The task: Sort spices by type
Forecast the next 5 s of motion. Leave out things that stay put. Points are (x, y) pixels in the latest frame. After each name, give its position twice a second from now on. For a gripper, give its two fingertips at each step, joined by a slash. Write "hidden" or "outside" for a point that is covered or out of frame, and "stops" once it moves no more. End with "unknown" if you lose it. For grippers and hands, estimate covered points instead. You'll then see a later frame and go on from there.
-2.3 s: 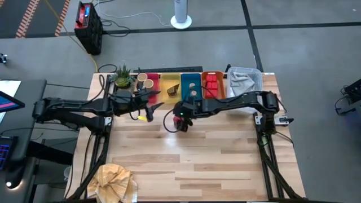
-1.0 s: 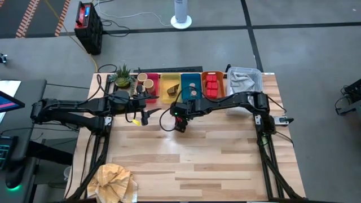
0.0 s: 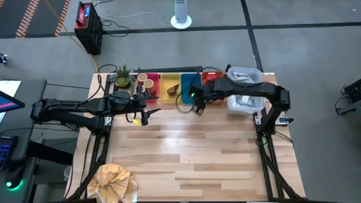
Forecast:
small red spice container: (204, 98) (215, 86) (216, 82) (216, 81) (217, 81) (220, 84) stops
robot's left gripper: (159, 98)/(161, 108) (159, 99)/(161, 109) (159, 99)/(161, 109) (159, 99)/(161, 109) (158, 99)/(160, 109) (158, 100)/(160, 109) (158, 100)/(159, 110) (157, 101)/(159, 110) (157, 101)/(159, 110) (156, 101)/(158, 111) (157, 110)/(157, 120)
robot's right gripper: (199, 102)/(204, 94) (209, 84)/(215, 78) (215, 79)/(222, 74) (216, 77)/(223, 72) (218, 77)/(225, 73) (217, 83)/(224, 79) (214, 87)/(221, 83) (213, 88)/(223, 81) (216, 88)/(226, 81) (204, 81)/(212, 72) (216, 109)/(220, 96)

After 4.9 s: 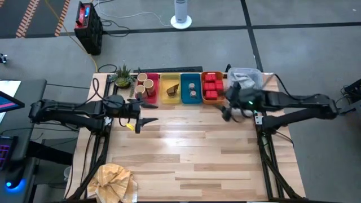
robot's left gripper: (159, 108)/(158, 119) (150, 109)/(151, 118) (144, 108)/(145, 117) (145, 113)/(146, 122) (146, 118)/(146, 126) stops
robot's right gripper: (212, 104)/(217, 93) (231, 107)/(234, 94) (235, 106)/(237, 95) (231, 110)/(233, 98) (230, 118)/(231, 105) (234, 115)/(235, 103) (233, 118)/(232, 108) (231, 128)/(228, 118) (229, 130)/(227, 120) stops

